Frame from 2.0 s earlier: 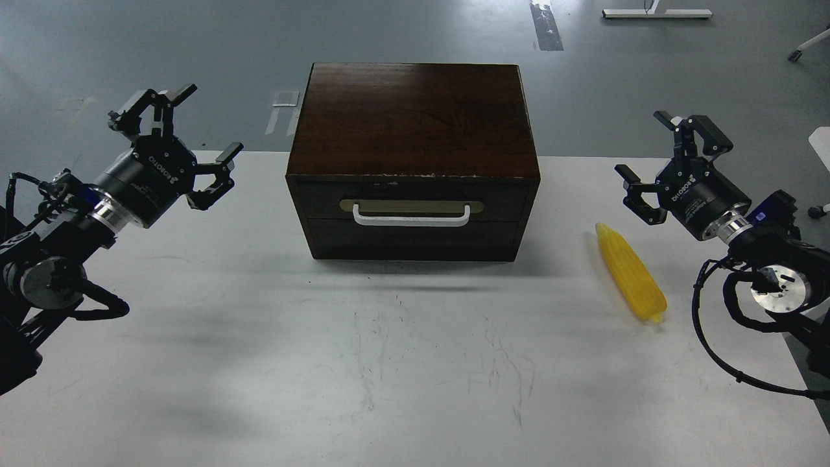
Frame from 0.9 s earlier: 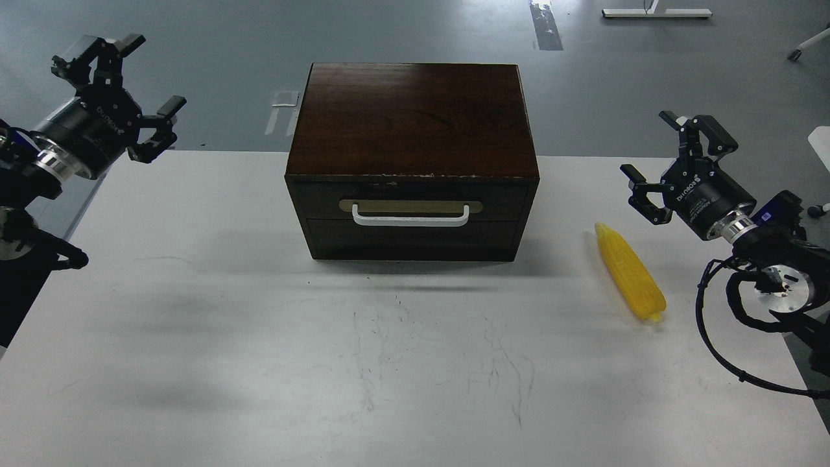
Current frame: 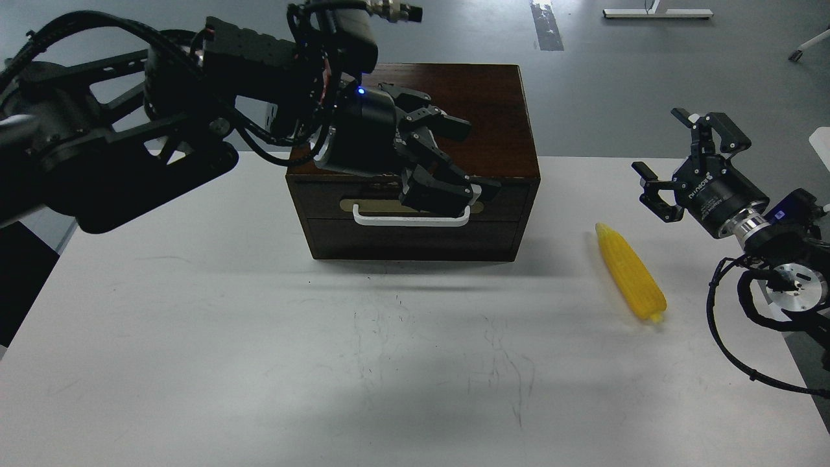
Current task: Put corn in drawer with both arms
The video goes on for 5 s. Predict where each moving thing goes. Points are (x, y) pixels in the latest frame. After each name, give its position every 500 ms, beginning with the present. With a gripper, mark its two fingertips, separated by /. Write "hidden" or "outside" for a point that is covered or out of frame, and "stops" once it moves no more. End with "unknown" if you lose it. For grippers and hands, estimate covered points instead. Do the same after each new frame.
wooden drawer with white handle: (411, 200) (411, 200) (411, 200) (411, 200) (411, 200) (411, 208) (412, 224) (412, 235) stops
robot's left gripper: (497, 195)/(471, 139) (454, 249)/(444, 190) (434, 261)/(427, 204) (428, 267)/(422, 210) (419, 271)/(413, 216) (426, 296)/(424, 238) (433, 333)/(438, 271) (434, 349)/(442, 284) (512, 285)/(493, 222) outside/(385, 47) (186, 20)/(232, 81)
robot's right gripper: (677, 111)/(639, 161) (679, 112)/(641, 161) (679, 112)/(641, 161) (679, 114)/(641, 163) (680, 114)/(641, 163) (685, 113)/(645, 162) (687, 113)/(648, 162) (687, 112)/(648, 162) (701, 109)/(660, 159) (738, 90)/(692, 141) (706, 109)/(678, 162)

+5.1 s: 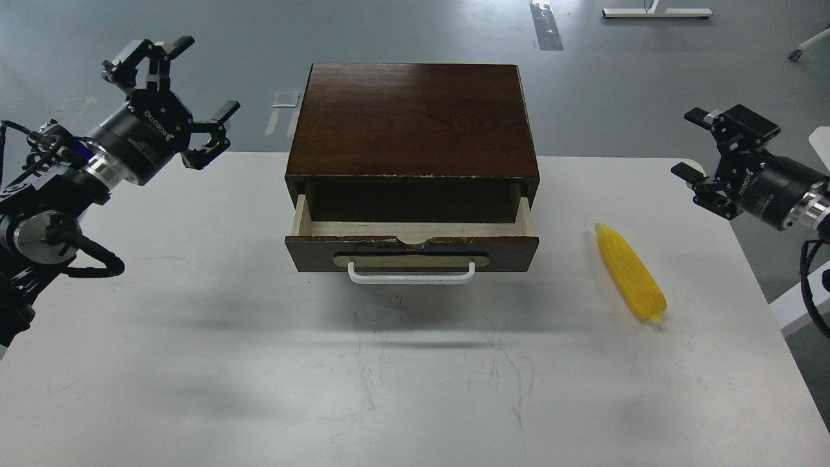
yellow corn cob: (630, 272) (630, 272) (630, 272) (631, 272) (632, 272) (605, 133) (501, 102) (411, 174) (403, 202) (408, 209) (414, 216)
robot's left gripper: (181, 37)/(227, 95) (195, 51)/(239, 107) (198, 51)/(242, 107) (198, 50)/(243, 106) (198, 49)/(242, 106) (194, 45)/(239, 101) (192, 42)/(239, 99) (191, 40)/(237, 97) (182, 37)/(230, 95) stops
robot's right gripper: (688, 113)/(676, 163) (668, 190)/(709, 195) (631, 249)/(674, 237) (629, 274)/(665, 261) (636, 283)/(643, 281) (625, 163)/(631, 160) (499, 104)/(504, 98) (442, 181)/(445, 172) (430, 213)/(432, 200) (436, 222)/(439, 196) (436, 229)/(441, 188)

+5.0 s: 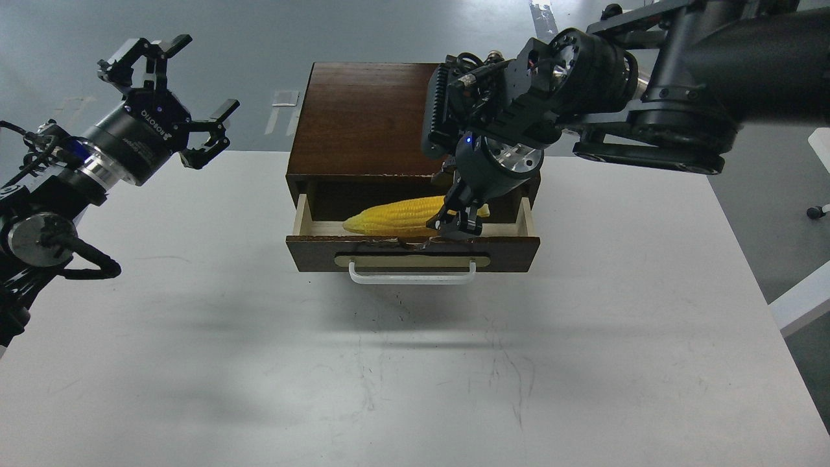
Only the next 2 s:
robot's left gripper: (178, 33)/(226, 92) (178, 32)/(226, 91) (188, 37)/(235, 96) (201, 58)/(246, 113) (212, 77)/(255, 130)
robot's right gripper: (436, 229)/(441, 188) (407, 164)/(424, 114) outside (687, 37)/(652, 95) (641, 97)/(609, 147)

